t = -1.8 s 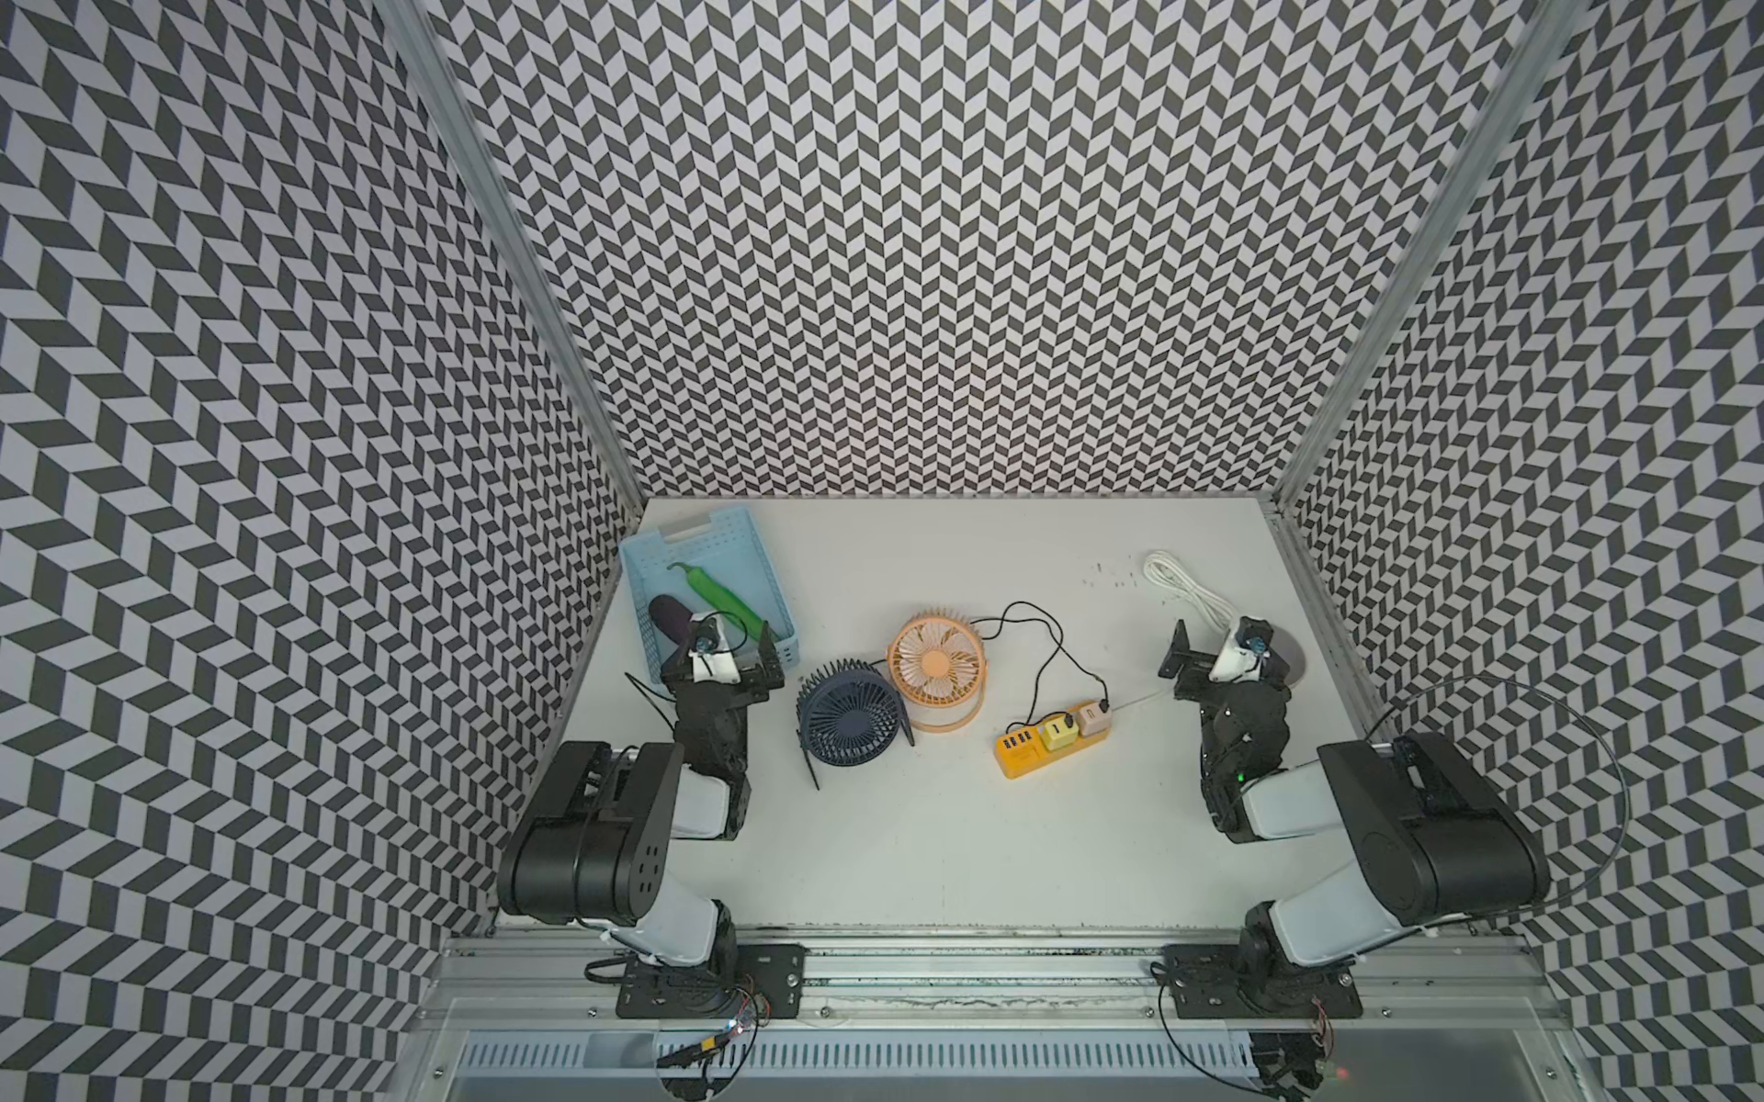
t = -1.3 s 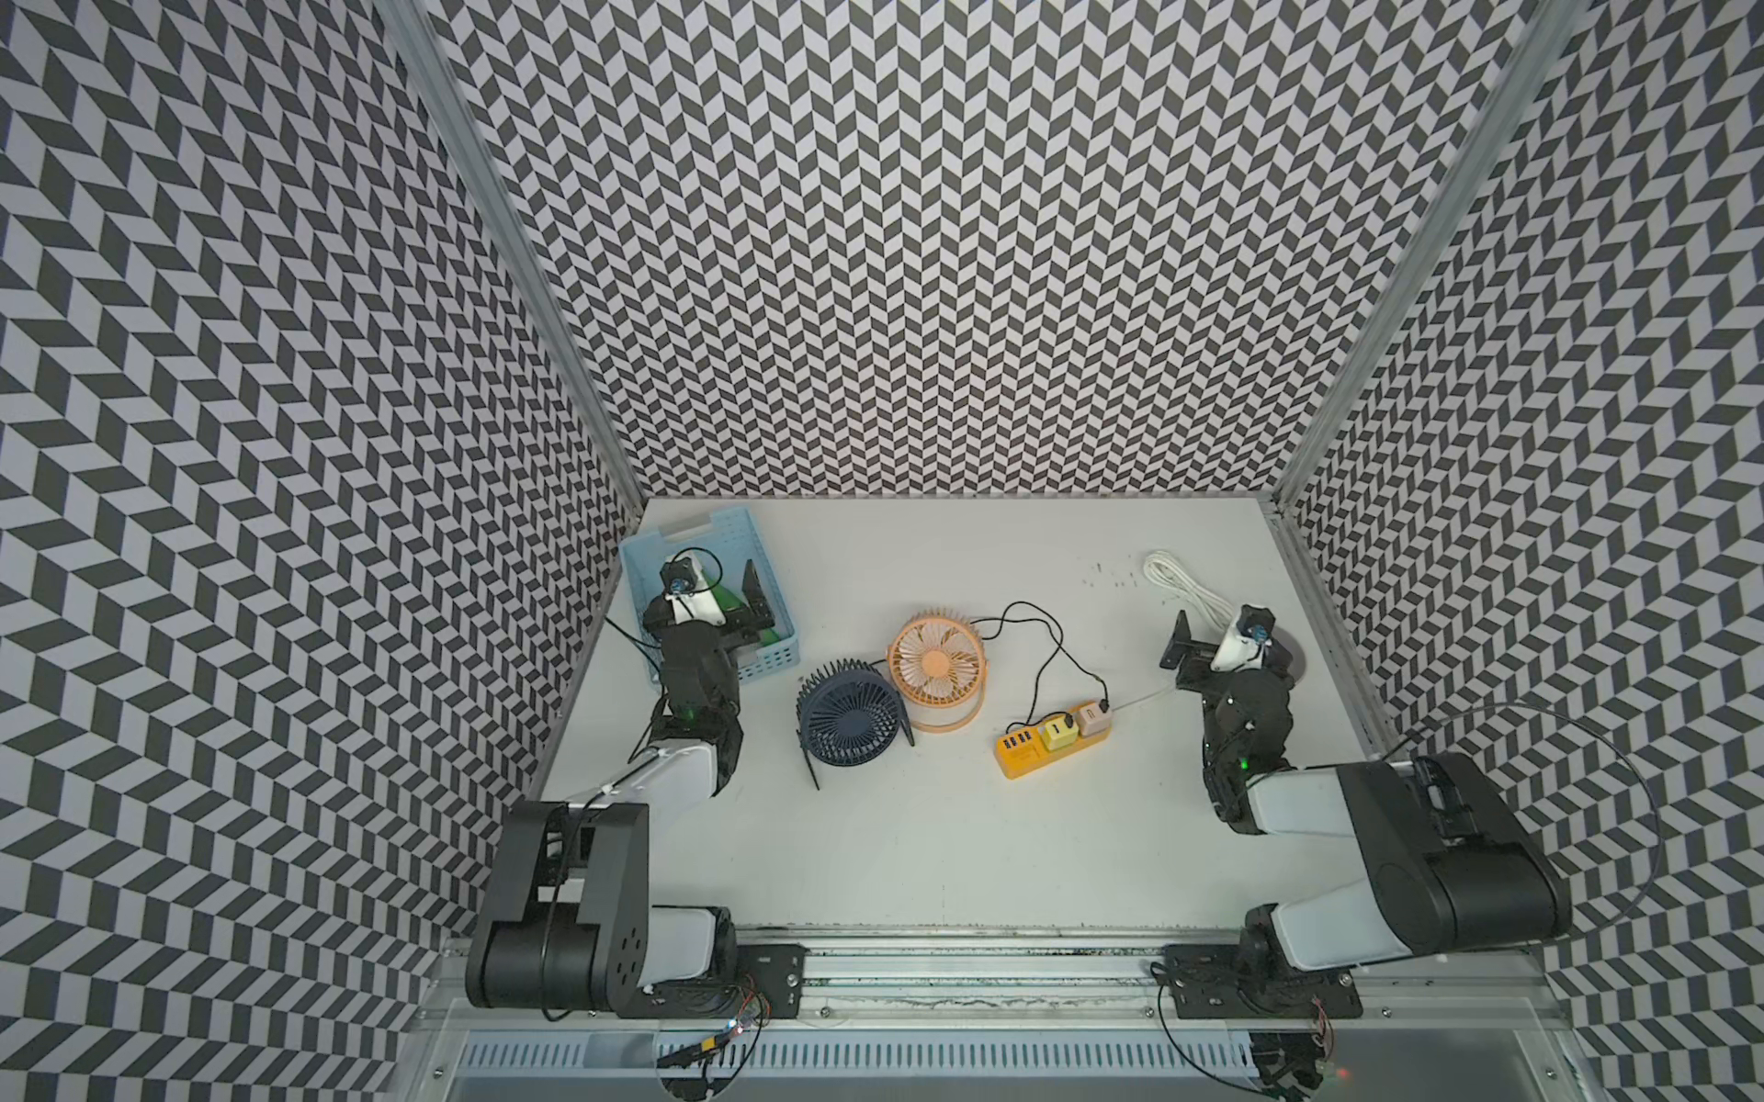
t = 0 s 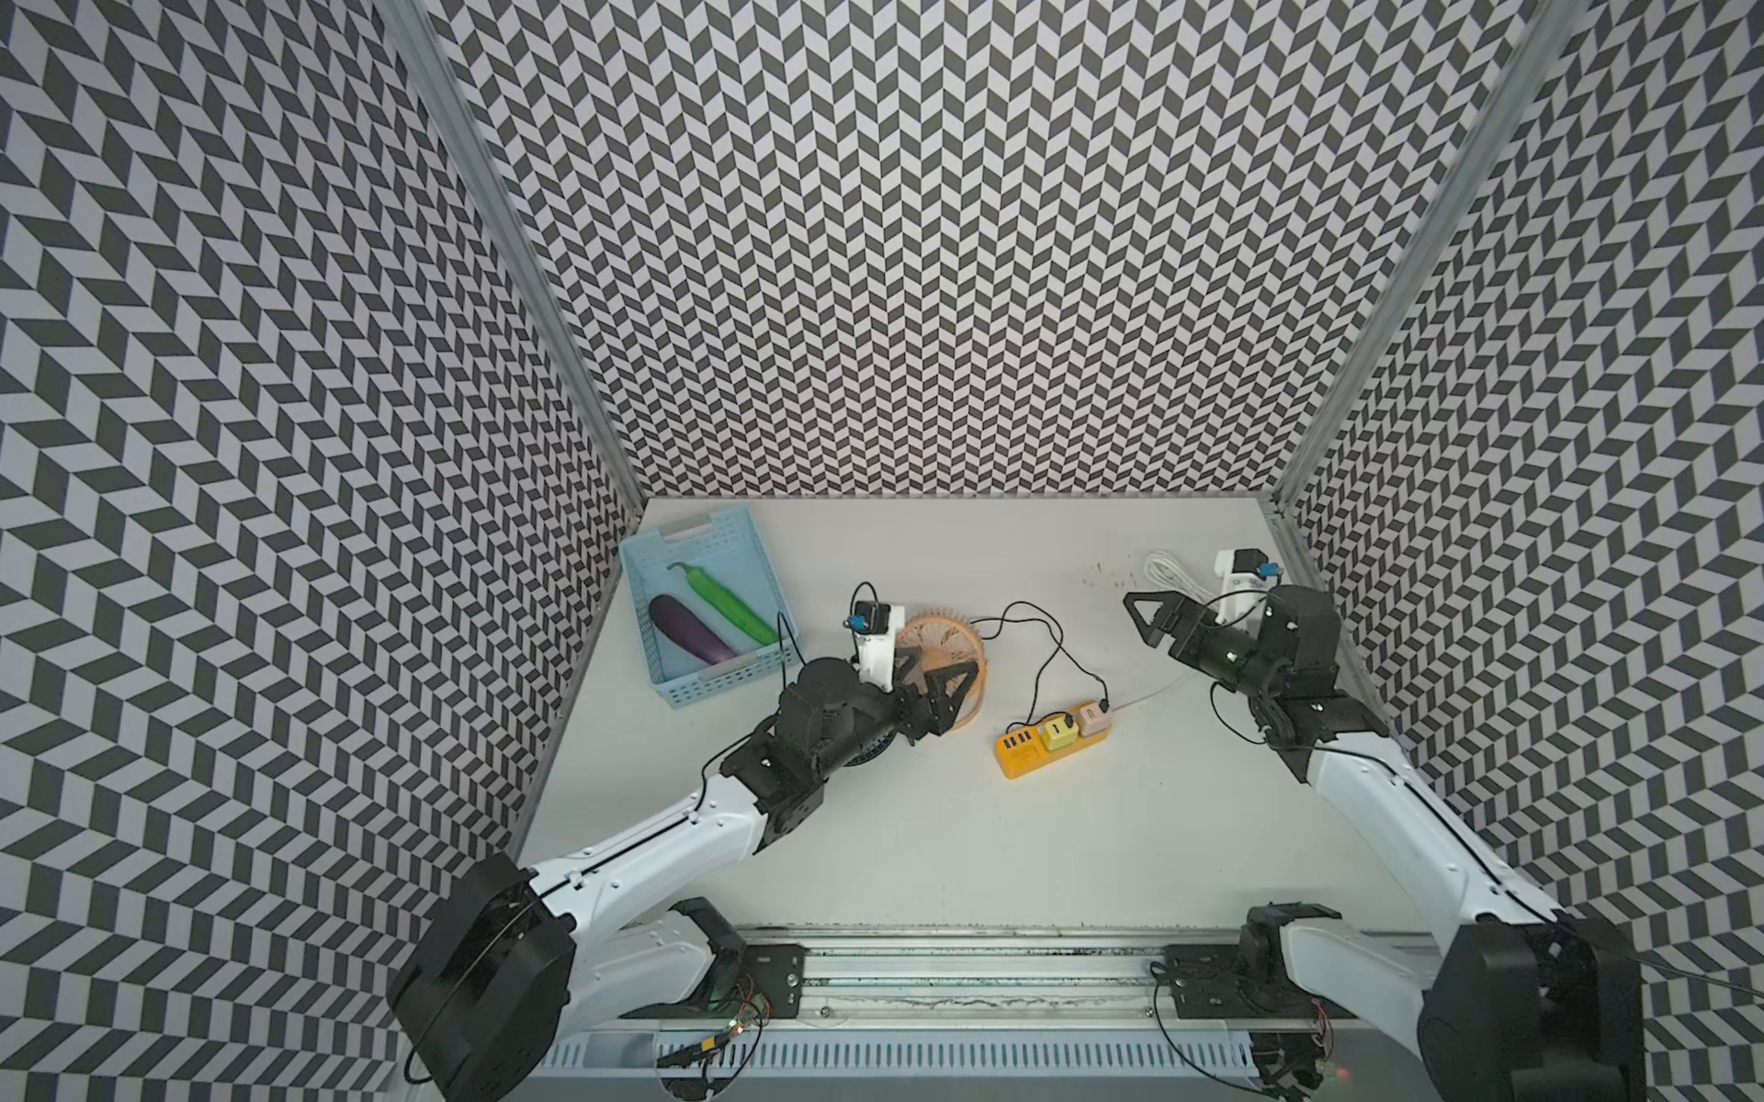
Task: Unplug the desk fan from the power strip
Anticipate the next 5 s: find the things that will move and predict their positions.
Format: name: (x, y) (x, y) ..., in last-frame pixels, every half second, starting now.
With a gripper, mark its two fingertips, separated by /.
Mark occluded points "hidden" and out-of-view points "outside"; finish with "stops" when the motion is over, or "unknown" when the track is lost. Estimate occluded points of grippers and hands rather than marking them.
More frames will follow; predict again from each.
left gripper: (923, 653)/(978, 661) (981, 726)/(1024, 755) (1019, 737)/(1058, 781) (1022, 733)/(1059, 776) (1017, 729)/(1054, 768) (1015, 731)/(1050, 766) (1016, 740)/(1050, 772) (1017, 749)/(1050, 779) stops
right gripper: (1125, 598)/(1147, 642) (1118, 630)/(1147, 674) (1114, 643)/(1144, 687) (1113, 648)/(1143, 692) (1111, 653)/(1142, 695) (1109, 661)/(1138, 702) (1103, 675)/(1131, 714) (1098, 689)/(1124, 726) (1086, 703)/(1111, 738) stops

